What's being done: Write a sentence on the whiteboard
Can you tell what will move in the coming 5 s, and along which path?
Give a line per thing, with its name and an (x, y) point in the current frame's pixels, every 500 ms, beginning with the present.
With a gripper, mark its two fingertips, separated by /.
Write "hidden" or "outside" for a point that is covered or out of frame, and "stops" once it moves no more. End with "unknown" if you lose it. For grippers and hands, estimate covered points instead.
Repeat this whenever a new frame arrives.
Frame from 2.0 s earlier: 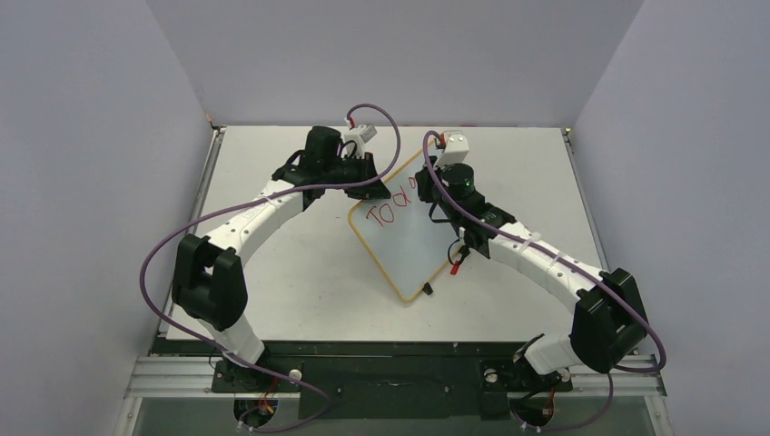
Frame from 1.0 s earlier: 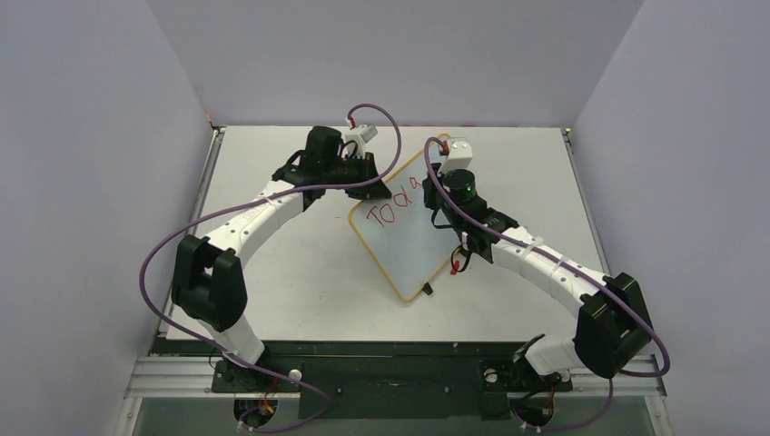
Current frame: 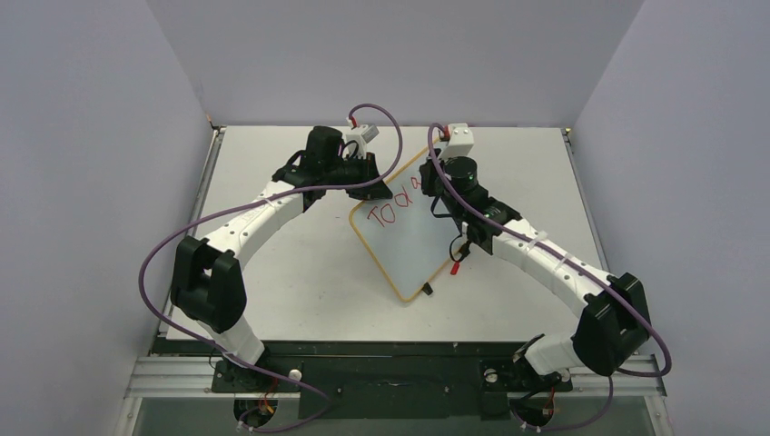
robot's right gripper: (422, 167)/(426, 167) (421, 169)/(425, 169) (426, 178)/(430, 178) (427, 178)/(431, 178) (423, 163)/(427, 163) (422, 161)/(426, 161) (426, 175)/(430, 175) (427, 185)/(431, 185) (421, 192)/(425, 192) (434, 191)/(438, 191) (434, 207)/(438, 207)

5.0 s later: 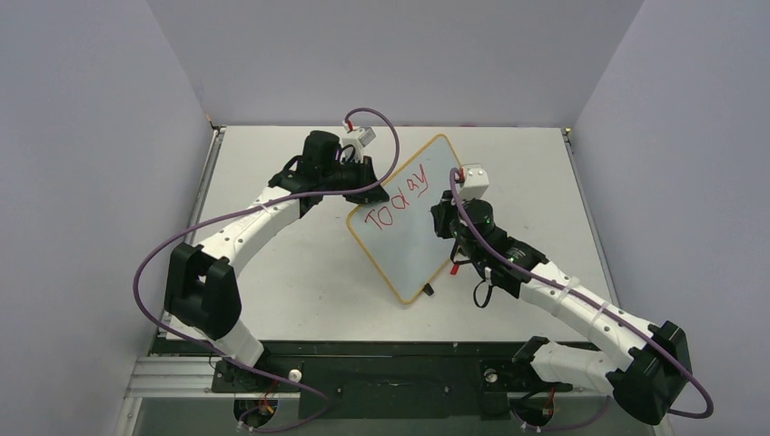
red marker pen: hidden hidden (409, 236) hidden hidden hidden (434, 154) (434, 156) (440, 155) (456, 148) (457, 154)
robot's right gripper: (433, 208)/(437, 208) (420, 224)/(423, 223) (405, 232)/(409, 230) (413, 224)/(417, 223) (435, 174)/(439, 174) (437, 160)/(441, 160) (433, 153)/(437, 153) (431, 150)/(434, 150) (432, 160)/(436, 160) (457, 142)/(460, 143) (453, 151)/(457, 152)

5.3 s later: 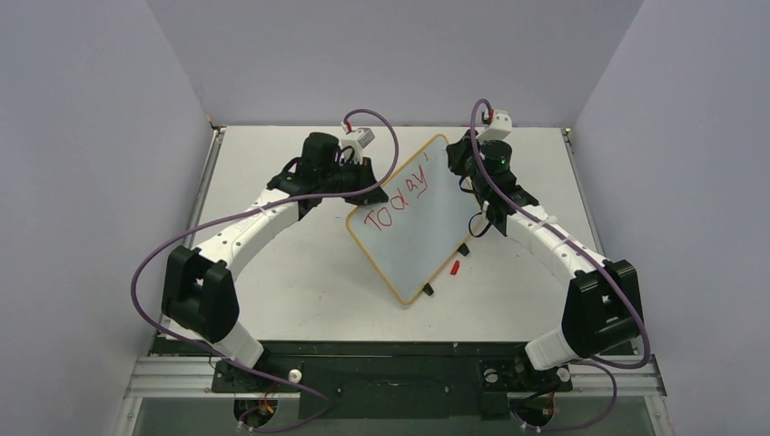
red marker pen: (452, 151) (450, 149) (448, 151) (440, 153) (440, 156) (446, 159) (449, 165) (446, 170) (450, 160) (452, 182) (449, 212)
robot's right gripper: (449, 147)/(453, 148) (446, 146)/(450, 147) (443, 148)/(447, 148) (436, 150)/(439, 151) (436, 155)/(440, 156) (442, 156)/(446, 156) (446, 162)/(449, 163) (442, 168)/(446, 169) (440, 160)/(443, 160) (455, 177)/(459, 178) (446, 208)/(449, 208)

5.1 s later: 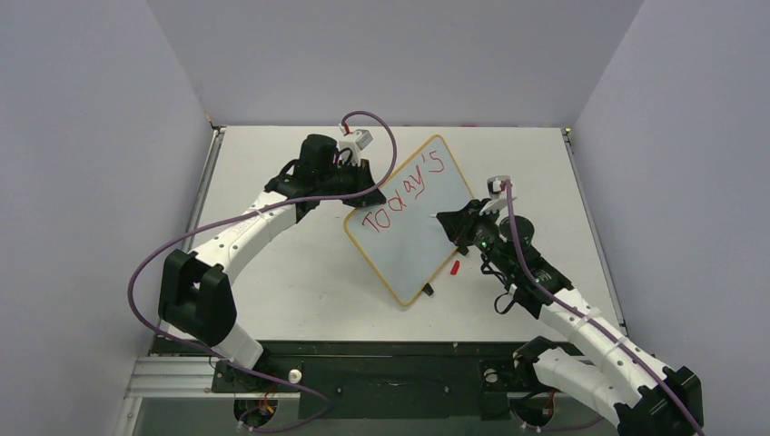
red marker pen: (443, 218) (432, 228) (419, 235) (408, 245) (400, 246) (400, 253) (405, 252) (403, 242) (405, 243) (412, 245) (425, 242)
robot's right gripper: (439, 214)/(442, 213) (426, 225)/(430, 224) (414, 231)/(417, 230) (403, 242)/(406, 241) (395, 242)/(398, 240) (394, 251)/(397, 249) (402, 249)/(405, 247) (398, 238)/(402, 237) (401, 240)/(404, 239) (408, 242)/(411, 241) (424, 237)/(427, 236)

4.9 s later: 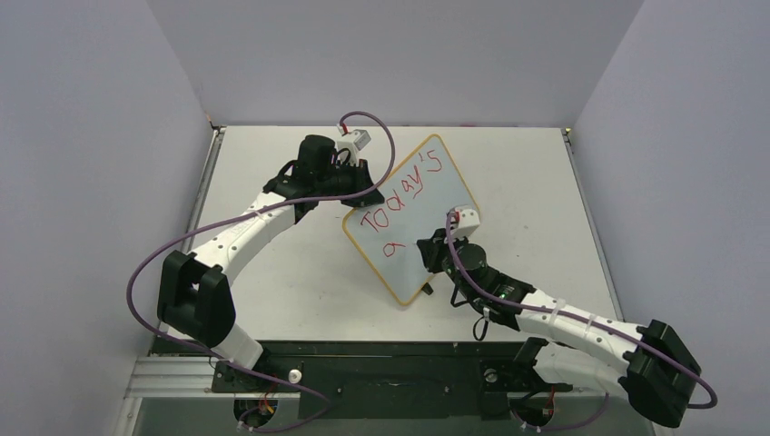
red marker pen: (422, 245) (439, 230) (442, 227) (431, 222) (421, 219) (414, 218) (416, 218) (418, 218) stops
robot's right gripper: (420, 241)/(423, 240) (437, 225)/(441, 224) (441, 223)/(445, 223) (425, 217)/(429, 217) (418, 213)/(422, 213) (409, 215)/(412, 214) (409, 226)/(413, 225) (417, 225)/(421, 224) (413, 211)/(417, 210) (414, 212)/(417, 212) (417, 219)/(421, 219)

